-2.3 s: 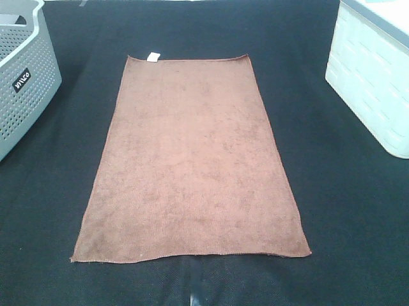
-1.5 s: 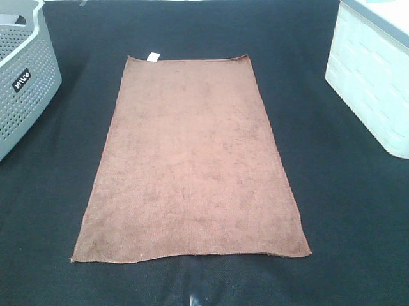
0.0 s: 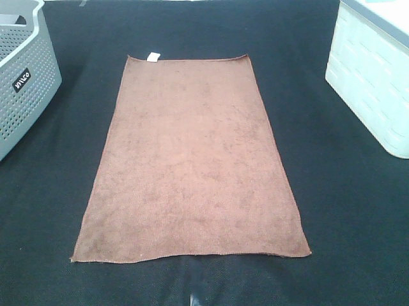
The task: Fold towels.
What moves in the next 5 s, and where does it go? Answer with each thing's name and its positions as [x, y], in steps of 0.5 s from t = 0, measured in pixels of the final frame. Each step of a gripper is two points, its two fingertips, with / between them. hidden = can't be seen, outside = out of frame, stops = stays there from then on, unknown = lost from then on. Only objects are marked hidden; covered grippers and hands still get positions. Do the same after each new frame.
brown towel: [190, 167] [190, 167] [190, 167] [190, 167] [190, 167] [190, 167] [190, 167] [190, 167] [190, 167] [189, 184] [187, 203]
left gripper: outside outside outside outside outside [63, 195]/[27, 221] [72, 201]/[42, 223] [88, 213]/[71, 228] [105, 225]/[100, 233] [91, 255]/[87, 261] [72, 286]/[69, 293]
right gripper: outside outside outside outside [391, 182]/[408, 199] [349, 195]/[382, 210] [308, 208]/[344, 220] [292, 214]/[313, 223] [276, 220]/[282, 226] [288, 245]/[292, 251] [305, 274]/[309, 280]

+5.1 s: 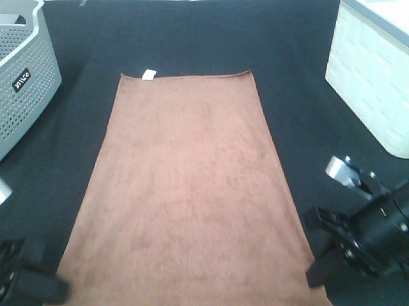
brown towel: [187, 205] [186, 175] [186, 151] [186, 136] [187, 122] stops
left gripper: [69, 291]/[66, 297] [75, 215]/[72, 221] [85, 156]/[82, 161] [102, 119]/[100, 124] [119, 83]/[117, 87] [133, 77]/[120, 83] [145, 82]/[119, 90] [138, 100]/[108, 110] [128, 120]/[95, 133] [120, 138]/[84, 153] [121, 137]/[89, 150]
right gripper: [307, 277]/[311, 284] [294, 203]/[298, 209] [281, 145]/[285, 150] [268, 112]/[271, 116] [254, 78]/[257, 81] [244, 71]/[259, 75] [235, 74]/[267, 80] [239, 91]/[274, 99] [245, 110]/[282, 121] [250, 129]/[288, 141] [247, 130]/[281, 141]

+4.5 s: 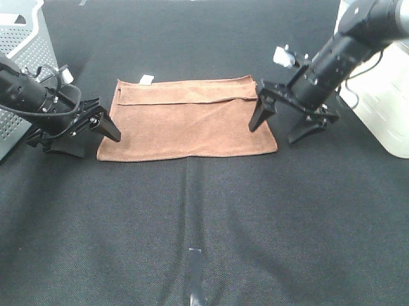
brown towel: [187, 121] [187, 121] [187, 120] [185, 128] [184, 143] [184, 135] [182, 120] [183, 123] stops
left gripper: [120, 138]/[84, 154] [121, 137]/[89, 150] [122, 144]/[107, 150] [111, 153]/[107, 155] [104, 164]/[100, 167] [105, 137]/[102, 140] [109, 104]/[106, 107] [122, 100]/[98, 109] [132, 106]/[95, 118] [135, 115]/[100, 125] [136, 119]/[101, 127]
right gripper: [251, 129]/[289, 141] [247, 130]/[281, 141] [252, 137]/[267, 143] [261, 150]/[265, 152] [270, 165]/[274, 167] [267, 130]/[271, 132] [259, 106]/[262, 109] [248, 109]/[272, 118] [243, 107]/[281, 119] [244, 103]/[283, 113] [244, 103]/[283, 113]

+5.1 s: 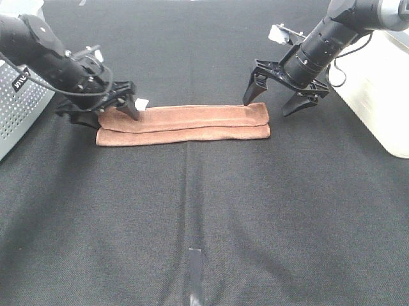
brown towel: [183, 124] [183, 124] [183, 124] [167, 121] [176, 116] [185, 117] [194, 118] [201, 119] stops
left gripper: [138, 117]/[100, 128] [132, 121]/[100, 130] [123, 126]/[118, 128] [107, 107]/[103, 110] [142, 78]/[137, 81] [156, 60]/[139, 67] [170, 42]/[140, 54] [171, 29]/[133, 45] [146, 29]/[110, 47] [140, 35]/[102, 50] [127, 31]/[86, 41]
right gripper: [244, 103]/[283, 113] [244, 103]/[283, 114] [244, 103]/[283, 114] [245, 103]/[285, 113] [247, 89]/[288, 100] [235, 75]/[274, 91] [222, 62]/[261, 82] [202, 59]/[238, 83] [167, 78]/[198, 105] [210, 84]/[243, 110] [244, 51]/[281, 73]

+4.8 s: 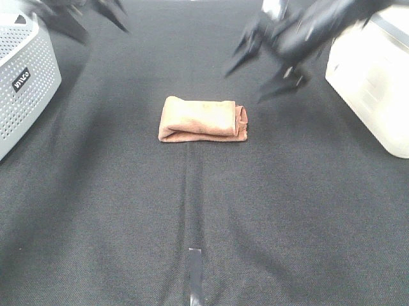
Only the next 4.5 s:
right gripper: [225, 75]/[258, 100] [273, 15]/[316, 33] outside outside outside outside outside outside outside outside

